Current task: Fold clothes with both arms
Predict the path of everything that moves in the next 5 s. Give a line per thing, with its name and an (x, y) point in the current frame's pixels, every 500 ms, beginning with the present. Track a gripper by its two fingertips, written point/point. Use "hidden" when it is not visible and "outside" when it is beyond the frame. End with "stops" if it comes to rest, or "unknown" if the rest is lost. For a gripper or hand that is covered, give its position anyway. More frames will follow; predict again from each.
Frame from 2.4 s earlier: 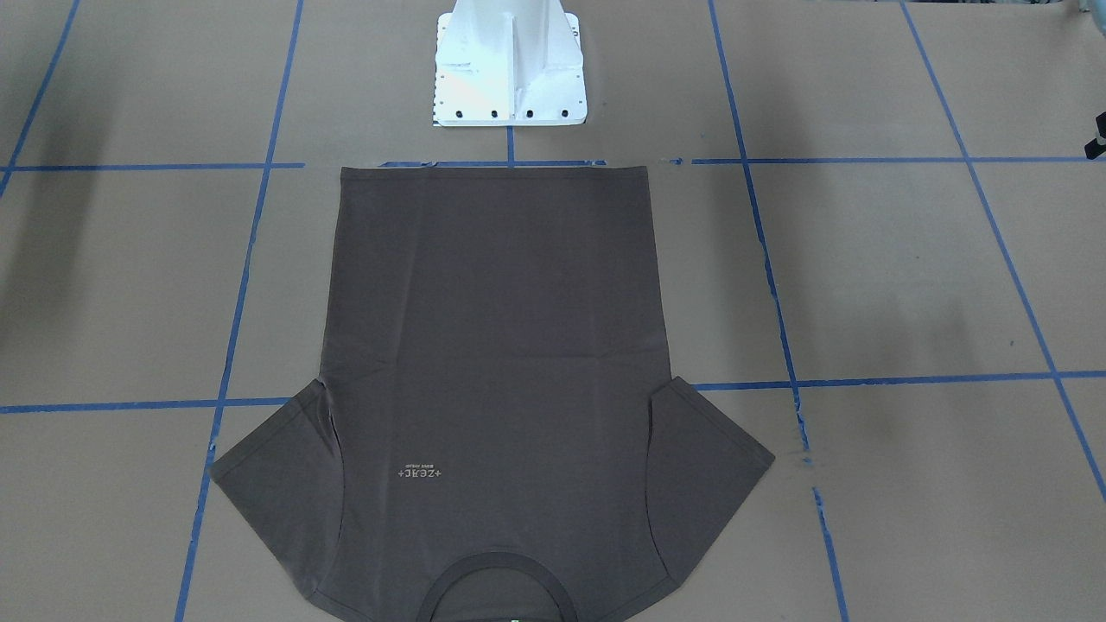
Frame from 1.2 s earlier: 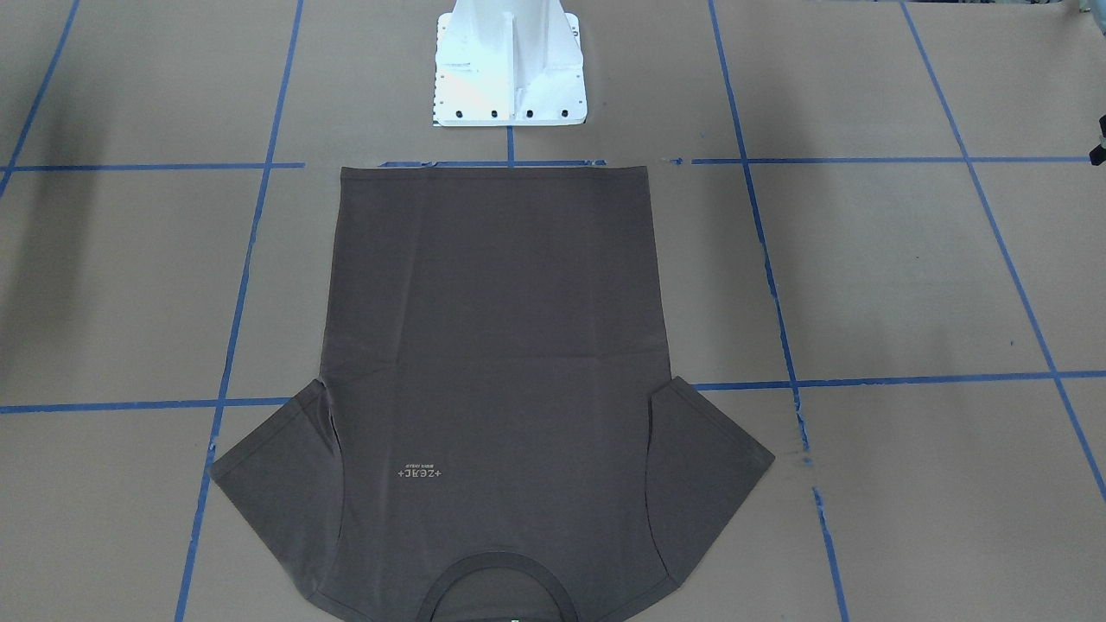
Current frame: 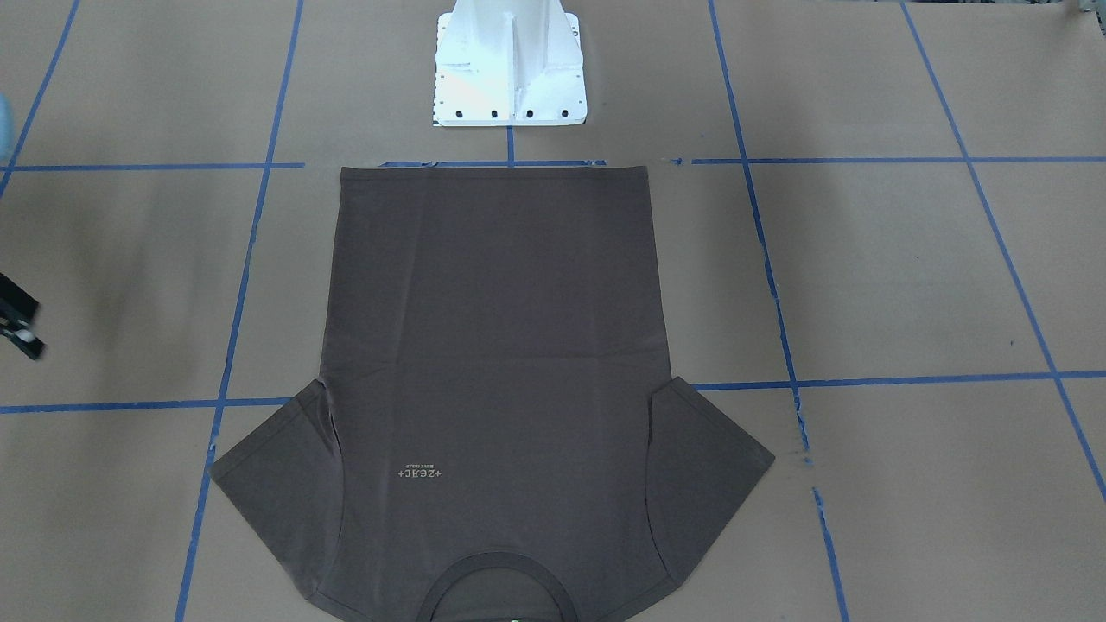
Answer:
robot's left gripper: outside outside outside outside outside outside outside outside outside outside outside/(1085, 221)
robot's right gripper: (114, 398)/(39, 417) (227, 448)/(171, 458) (245, 461)/(197, 467) (242, 469)/(194, 473) (245, 471)/(200, 475) (241, 474)/(211, 476) (245, 479)/(244, 480) (313, 470)/(311, 470) (386, 458)/(384, 458) (412, 456)/(384, 457) (353, 430)/(272, 442)

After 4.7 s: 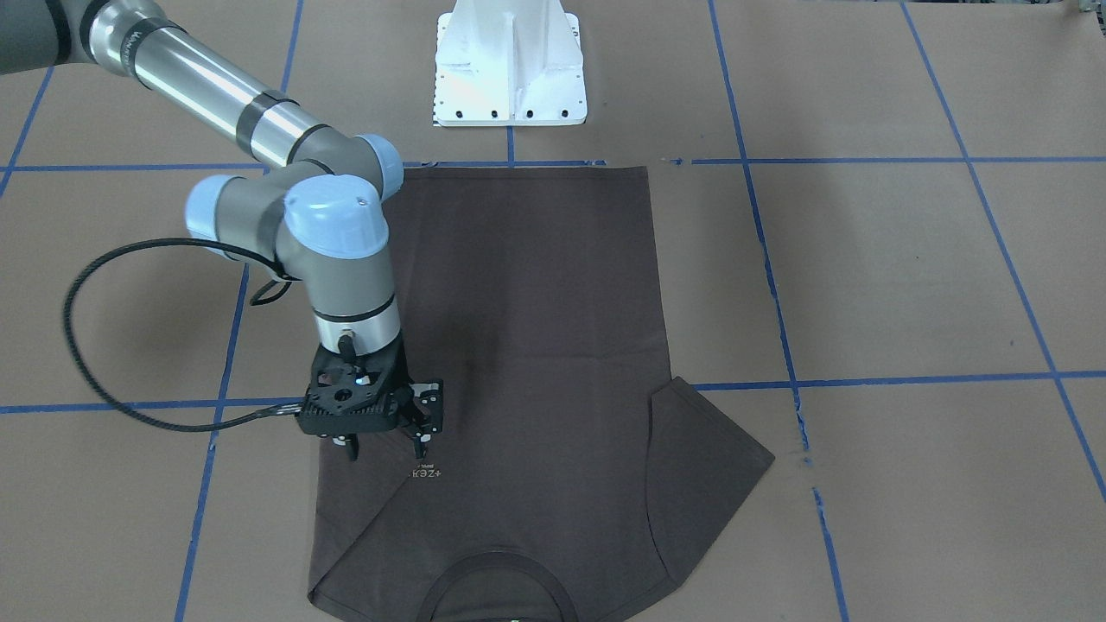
robot's left gripper: outside outside/(1044, 238) (973, 352)/(908, 340) (835, 442)/(799, 441) (795, 461)/(763, 462) (792, 471)/(761, 472) (780, 468)/(750, 468) (775, 466)/(747, 466) (751, 465)/(749, 465) (690, 464)/(689, 464) (634, 452)/(633, 453)
robot's right gripper: (417, 453)/(362, 455) (263, 414)/(177, 433) (76, 377)/outside (50, 364)/outside stops

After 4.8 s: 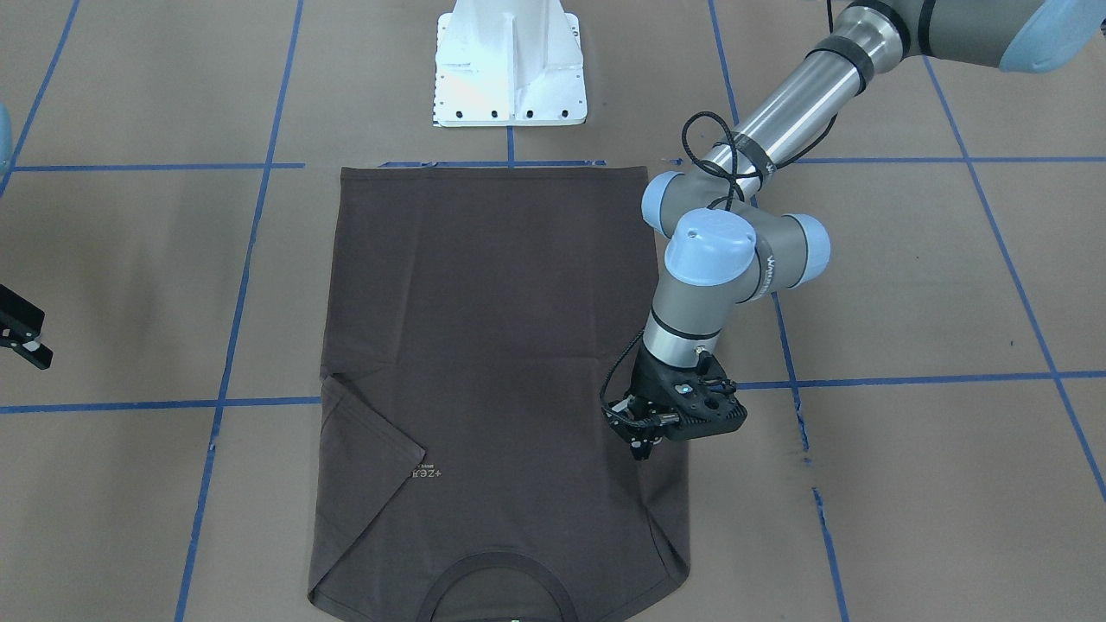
robot's left gripper: (643, 455)/(642, 456) (629, 451)/(628, 452) (631, 451)/(617, 454) (651, 416)/(587, 422) (636, 310)/(577, 304) (619, 222)/(567, 216) (640, 187)/(597, 186) (647, 183)/(613, 185) (652, 182)/(618, 185) (647, 180)/(618, 182) (629, 179)/(628, 179)
robot's right gripper: (47, 363)/outside (46, 364)/outside (48, 364)/outside (122, 341)/(42, 361) (291, 256)/(225, 261) (360, 189)/(304, 190) (377, 169)/(325, 170) stops

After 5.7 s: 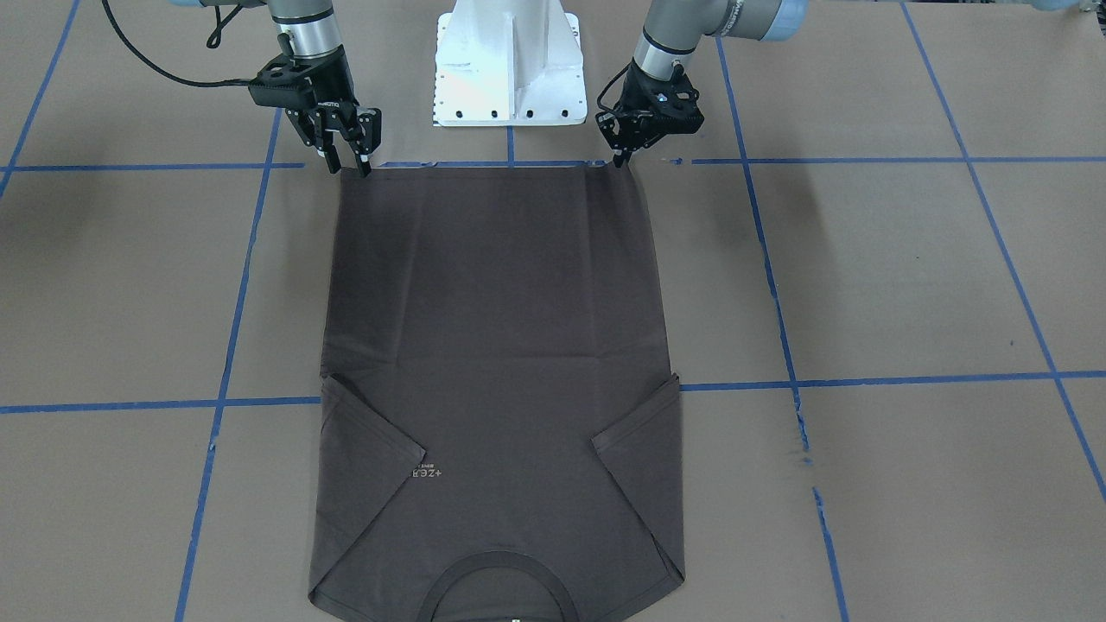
dark brown T-shirt: (496, 404) (496, 404) (496, 403) (496, 402) (497, 400) (498, 398) (502, 357) (507, 301) (512, 315) (517, 346) (522, 377)
robot's left gripper: (620, 169)/(618, 169) (617, 166)/(615, 166) (617, 166)/(615, 166) (617, 165)/(615, 165) (616, 164)/(614, 164) (612, 139)/(610, 139) (629, 40)/(627, 40) (647, 89)/(645, 88) (703, 204)/(700, 204) (706, 331)/(703, 331) (713, 407)/(710, 408)
robot's right gripper: (365, 177)/(338, 173) (358, 180)/(332, 176) (357, 179)/(329, 174) (358, 181)/(332, 177) (346, 181)/(345, 180) (346, 160)/(344, 160) (316, 64)/(314, 64) (312, 95)/(310, 95) (305, 231)/(303, 231) (318, 355)/(316, 355) (344, 453)/(342, 452)

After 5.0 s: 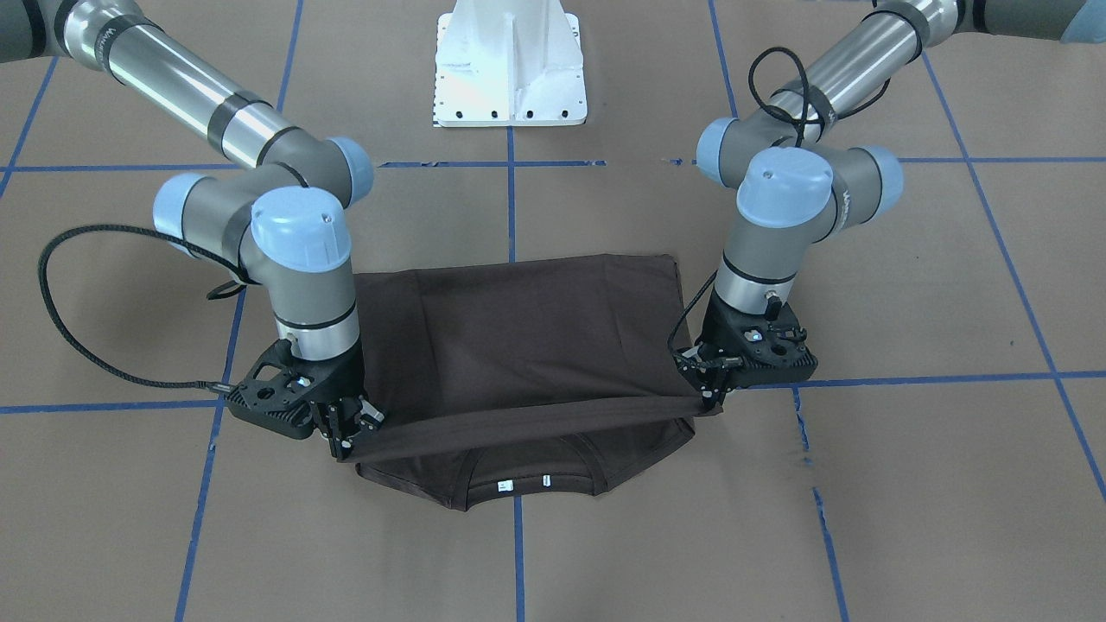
dark brown T-shirt: (522, 377) (522, 378) (522, 378) (522, 378) (522, 378) (522, 378) (537, 387) (570, 406) (602, 424) (629, 451) (648, 470)
robot's left gripper: (713, 406)/(710, 406) (711, 432)/(709, 432) (735, 417)/(694, 414) (740, 334)/(681, 326) (703, 284)/(657, 279) (684, 273)/(652, 271) (663, 269)/(660, 269) (687, 289)/(686, 289) (785, 405)/(783, 405) (808, 527)/(806, 527) (878, 527)/(845, 523)
robot's right gripper: (344, 451)/(343, 451) (340, 466)/(339, 466) (361, 454)/(322, 447) (355, 414)/(286, 411) (353, 412)/(285, 409) (352, 413)/(284, 409) (351, 413)/(283, 409) (351, 412)/(284, 409) (351, 412)/(283, 408) (360, 404)/(292, 402) (410, 396)/(343, 395)

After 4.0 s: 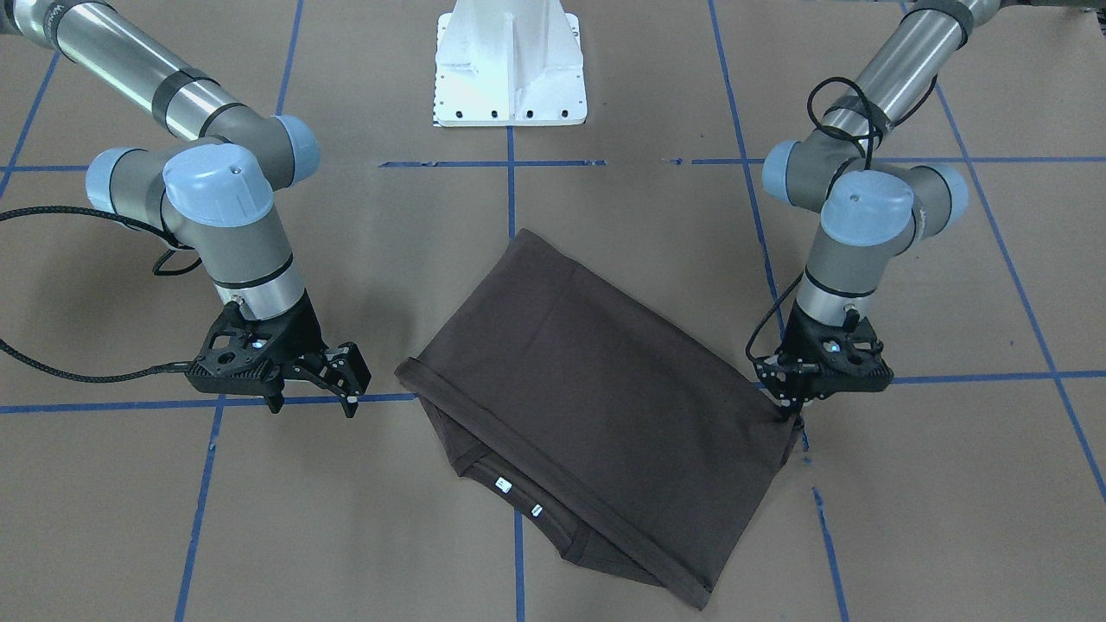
dark brown T-shirt: (603, 425) (630, 452) (648, 470) (648, 470) (648, 470) (648, 470) (648, 470) (648, 470) (648, 468) (649, 464) (647, 457)
robot's left gripper: (786, 409)/(784, 409) (810, 529)/(808, 529) (878, 525)/(844, 521) (894, 486)/(821, 474) stops
robot's right gripper: (351, 412)/(283, 408) (360, 404)/(292, 402) (413, 397)/(346, 395) (509, 430)/(451, 423) (520, 434)/(485, 429) (510, 437)/(481, 432) (507, 436)/(478, 431) (506, 435)/(478, 430) (506, 431)/(483, 427) (498, 427)/(497, 427) (504, 388)/(502, 388)

